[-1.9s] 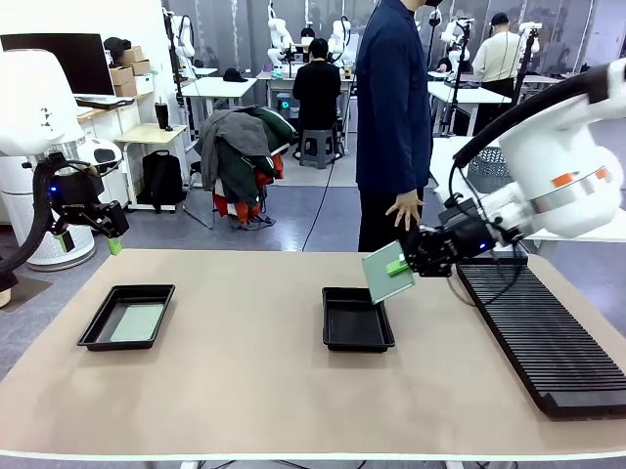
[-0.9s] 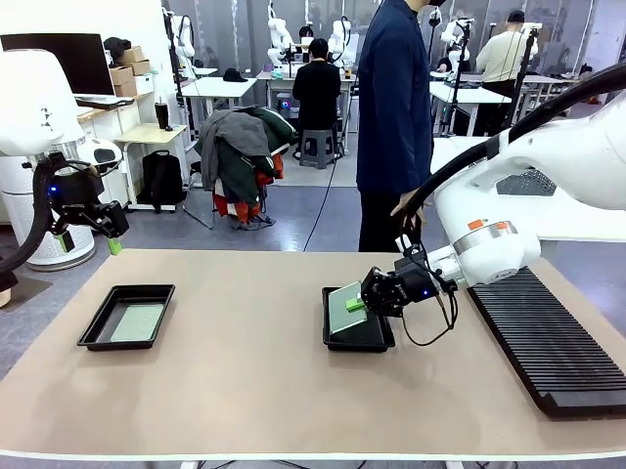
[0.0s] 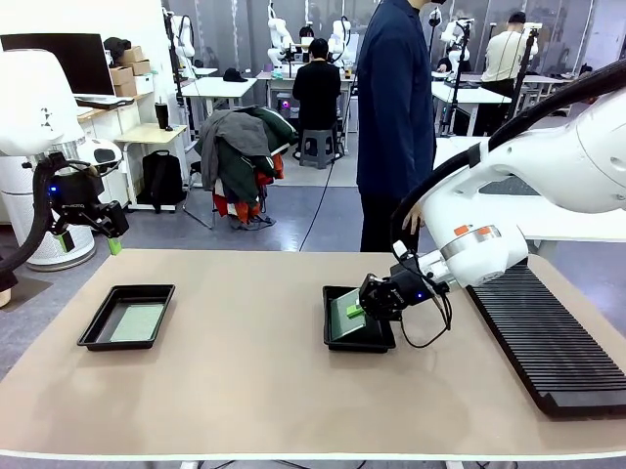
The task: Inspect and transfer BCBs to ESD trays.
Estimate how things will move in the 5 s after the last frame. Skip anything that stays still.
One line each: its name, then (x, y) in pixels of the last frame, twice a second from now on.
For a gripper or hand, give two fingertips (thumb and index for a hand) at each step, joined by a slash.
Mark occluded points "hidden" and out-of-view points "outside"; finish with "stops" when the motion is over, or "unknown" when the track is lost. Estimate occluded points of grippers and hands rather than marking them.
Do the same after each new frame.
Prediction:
green circuit board: (348, 314) (348, 314) (346, 317) (350, 318) (353, 319) (353, 326) stops
robot's right gripper: (349, 315)/(348, 315) (350, 316)/(349, 315) (348, 319)/(346, 317) (356, 320)/(344, 311) (367, 316)/(344, 301) (384, 301)/(350, 288) (406, 278)/(363, 269) (421, 256)/(375, 252) (431, 248)/(384, 245) stops

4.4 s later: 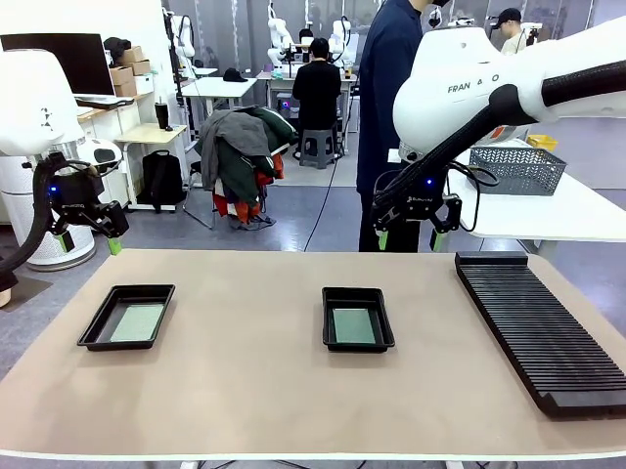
robot's left gripper: (115, 254)/(72, 250) (115, 254)/(72, 250) (115, 254)/(72, 250) (123, 251)/(81, 248) (194, 232)/(150, 227) (289, 249)/(242, 244) (336, 263)/(290, 259) (347, 283)/(304, 280) (348, 302)/(307, 299) (345, 313)/(305, 311) (344, 317)/(311, 316)
robot's right gripper: (430, 249)/(383, 246) (430, 249)/(383, 246) (430, 249)/(383, 246) (434, 246)/(387, 242) (479, 236)/(434, 218) (508, 246)/(471, 222) (518, 254)/(485, 231) (514, 250)/(481, 227) stops

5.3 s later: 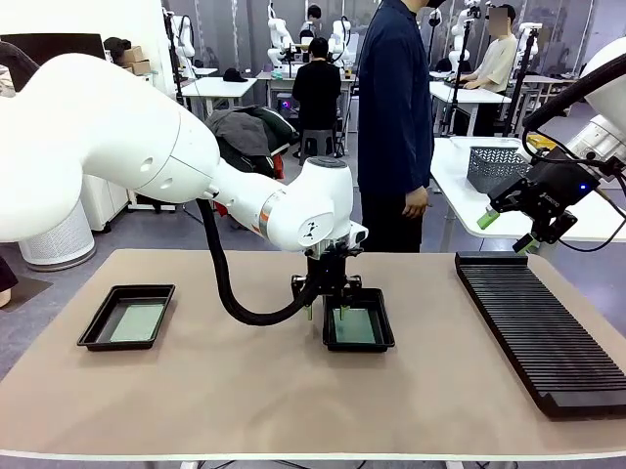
green circuit board: (353, 326) (353, 326) (353, 327) (352, 327) (353, 327) (345, 322) (323, 314) (297, 306) (269, 301) (240, 306) (219, 317)
black plastic tray: (357, 319) (357, 319) (356, 320) (355, 321) (356, 321) (347, 316) (323, 308) (296, 300) (267, 295) (239, 300) (217, 310)
human hand: (430, 205)/(422, 214) (430, 206)/(421, 215) (429, 207)/(420, 216) (427, 206)/(420, 214) (426, 205)/(421, 214) (426, 205)/(421, 214) (427, 206)/(422, 216) (428, 208)/(423, 218) (429, 210)/(424, 220) (431, 213)/(426, 223) (432, 216)/(427, 225)
robot's left gripper: (340, 319)/(314, 318) (332, 320)/(318, 319) (326, 320)/(325, 320) (327, 320)/(326, 320) (328, 320)/(327, 320) (324, 314)/(322, 314) (308, 308)/(307, 308) (283, 304)/(282, 304) (247, 295)/(246, 295) (215, 300)/(213, 300) (195, 310)/(193, 311)

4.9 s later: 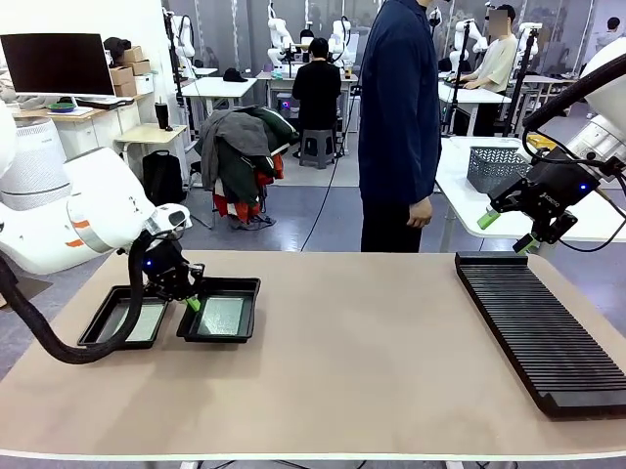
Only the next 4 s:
green circuit board: (221, 317) (212, 320) stops
black plastic tray: (219, 310) (210, 313) (207, 316) stops
human hand: (431, 215)/(426, 225) (430, 220)/(425, 230) (428, 224)/(422, 234) stops
robot's left gripper: (198, 308)/(197, 309) (188, 312)/(186, 312) (184, 317)/(183, 317) (185, 316)/(182, 316) (194, 310)/(173, 314) (199, 297)/(164, 300) (191, 285)/(148, 284) (182, 273)/(135, 270) (181, 272)/(134, 269)

